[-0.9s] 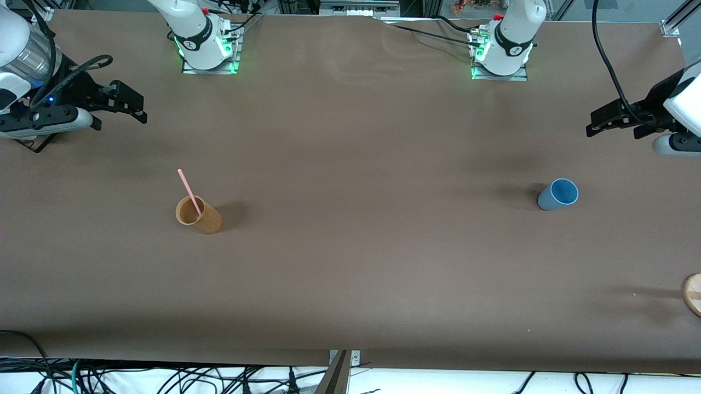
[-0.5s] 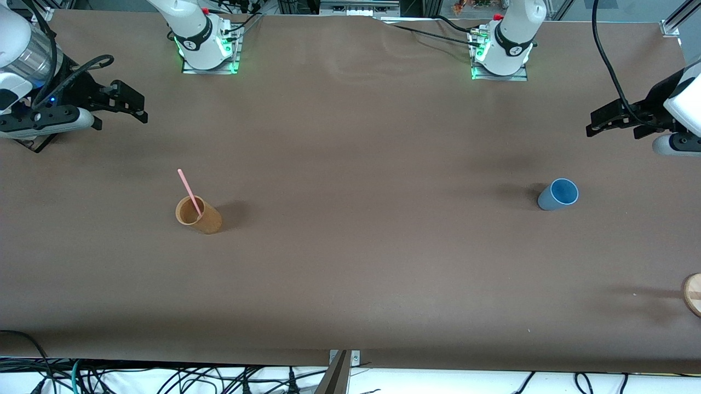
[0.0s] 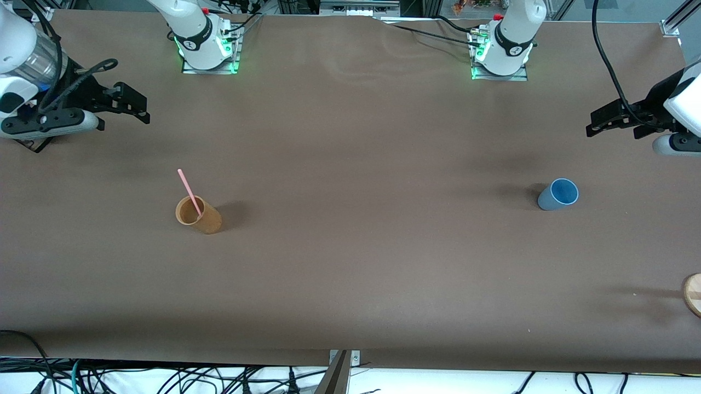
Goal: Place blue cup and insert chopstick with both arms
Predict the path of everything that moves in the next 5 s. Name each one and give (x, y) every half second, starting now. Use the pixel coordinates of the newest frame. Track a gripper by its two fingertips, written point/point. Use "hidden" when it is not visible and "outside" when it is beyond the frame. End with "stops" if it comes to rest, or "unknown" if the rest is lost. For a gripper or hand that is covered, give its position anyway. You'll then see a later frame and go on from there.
robot's left gripper: (589, 132)/(633, 133) (589, 134)/(632, 136) (587, 149)/(630, 150) (579, 158)/(621, 159) (549, 204)/(585, 204) (538, 201)/(570, 204) (532, 187)/(563, 191) (530, 184)/(554, 188) (542, 188)/(544, 189) (538, 197)/(540, 197) (424, 196)/(426, 196)
robot's right gripper: (104, 126)/(146, 120) (105, 125)/(147, 119) (106, 125)/(148, 119) (107, 125)/(149, 119) (108, 125)/(149, 119) (108, 125)/(149, 119) (132, 154)/(169, 149) (167, 185)/(197, 181) (177, 188)/(199, 185) (186, 189)/(197, 187) (190, 189)/(193, 188)

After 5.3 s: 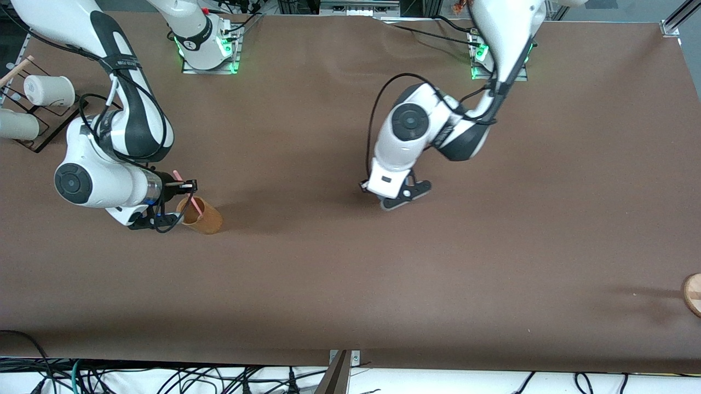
pink chopstick: (191, 197) (181, 180) (191, 152) (250, 135) (314, 130) (365, 134) (369, 142) (371, 156) (374, 170) stops
robot's left gripper: (376, 190)/(378, 189) (355, 194)/(356, 193) (350, 203)/(365, 192) (405, 202)/(438, 189) (518, 191)/(559, 190) (616, 159)/(659, 156) (602, 128)/(644, 132) (596, 129)/(637, 133) stops
robot's right gripper: (189, 189)/(192, 189) (178, 170)/(181, 170) (185, 137)/(187, 137) (239, 122)/(241, 123) (328, 114)/(331, 115) (372, 123)/(374, 124) (375, 130)/(377, 132) (374, 137)/(377, 139) (365, 144)/(377, 153) (306, 147)/(334, 164) (213, 140)/(251, 141)

